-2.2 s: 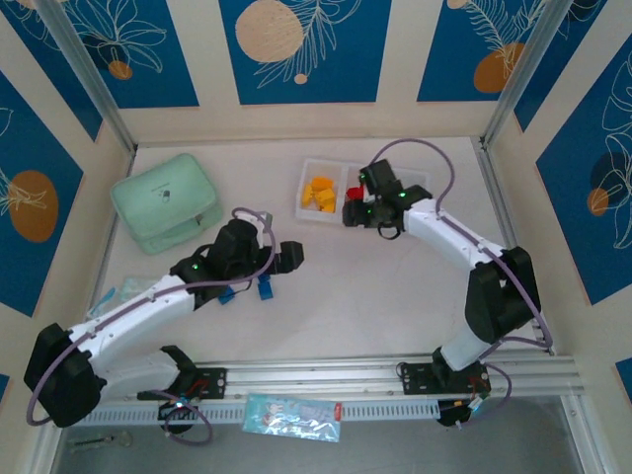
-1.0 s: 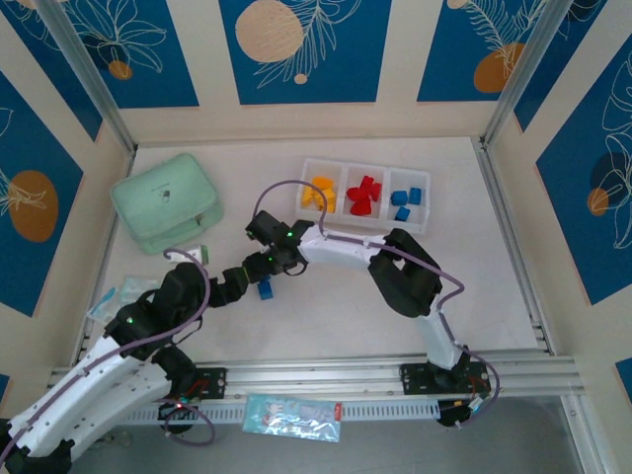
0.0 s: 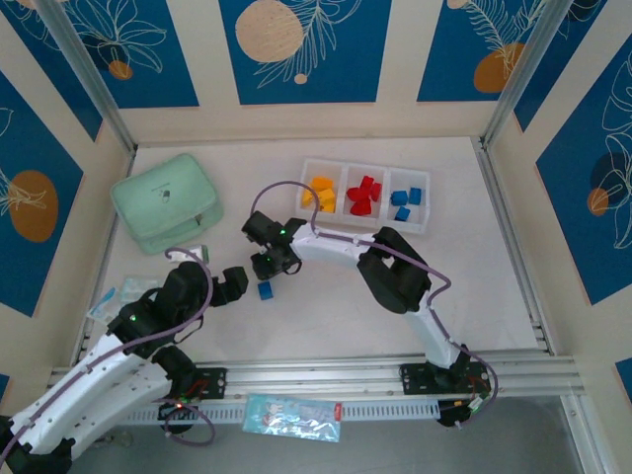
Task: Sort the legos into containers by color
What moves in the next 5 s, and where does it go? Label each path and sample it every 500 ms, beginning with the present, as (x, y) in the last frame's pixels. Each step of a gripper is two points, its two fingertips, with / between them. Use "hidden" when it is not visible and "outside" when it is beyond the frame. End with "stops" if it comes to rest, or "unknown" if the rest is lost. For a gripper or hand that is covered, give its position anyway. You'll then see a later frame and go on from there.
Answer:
robot's left gripper: (205, 280)/(240, 272) (221, 274)/(255, 268) (254, 257)/(286, 257) (276, 246)/(306, 247) (280, 243)/(310, 244) (277, 241)/(307, 243) (253, 254)/(285, 254) (229, 265)/(262, 260) (218, 272)/(251, 266) stops
robot's right gripper: (265, 271)/(273, 267) (295, 245)/(304, 243) (360, 222)/(370, 222) (404, 203)/(412, 206) (397, 196)/(411, 199) (382, 199)/(400, 202) (332, 241)/(352, 237) (282, 281)/(303, 274) (260, 291)/(282, 284) (265, 290)/(282, 283) (272, 284)/(281, 280)

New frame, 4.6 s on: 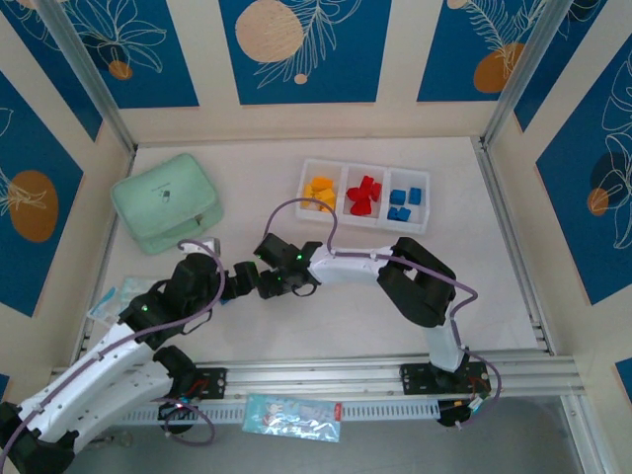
robot's left gripper: (218, 273)/(251, 267) (218, 273)/(251, 267) (237, 260)/(269, 257) (260, 246)/(292, 244) (264, 240)/(295, 239) (255, 234)/(286, 231) (239, 244)/(271, 240) (214, 264)/(247, 257) (187, 283)/(222, 271) (177, 289)/(211, 275) (173, 289)/(207, 273)
robot's right gripper: (267, 289)/(282, 282) (274, 281)/(283, 277) (327, 235)/(338, 234) (393, 204)/(404, 206) (404, 184)/(415, 186) (398, 182)/(414, 185) (345, 210)/(364, 209) (274, 262)/(295, 253) (239, 293)/(259, 279) (219, 299)/(240, 281) (222, 296)/(237, 282)

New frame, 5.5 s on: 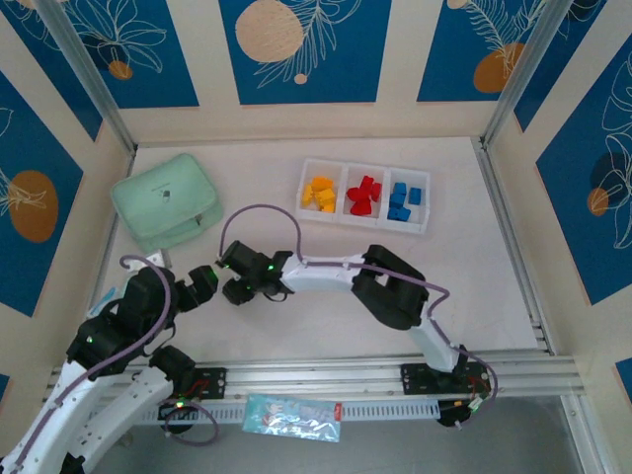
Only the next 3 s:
robot's left gripper: (174, 287)/(209, 272) (206, 266)/(238, 255) (243, 247)/(274, 243) (251, 241)/(281, 237) (207, 223)/(242, 216) (186, 230)/(221, 231) (189, 226)/(222, 228)
robot's right gripper: (234, 290)/(244, 281) (301, 239)/(314, 235) (391, 203)/(405, 206) (399, 191)/(419, 196) (412, 193)/(446, 202) (414, 223)/(446, 229) (400, 223)/(431, 222)

